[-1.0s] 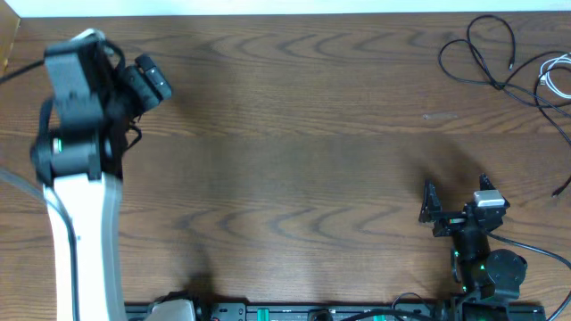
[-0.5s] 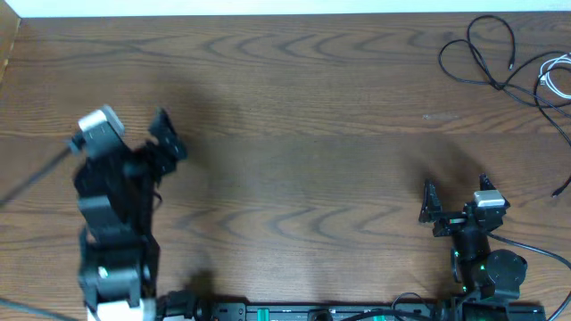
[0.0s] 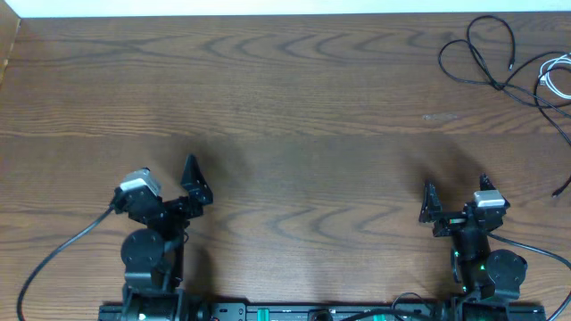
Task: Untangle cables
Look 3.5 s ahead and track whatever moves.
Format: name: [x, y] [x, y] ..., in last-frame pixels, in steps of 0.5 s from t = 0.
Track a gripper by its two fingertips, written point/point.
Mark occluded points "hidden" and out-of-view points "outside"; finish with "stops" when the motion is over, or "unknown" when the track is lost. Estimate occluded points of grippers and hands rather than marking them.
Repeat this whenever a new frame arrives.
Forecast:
robot's left gripper: [149, 167]/[192, 155] [154, 179]/[196, 170] [158, 185]/[200, 176] stops

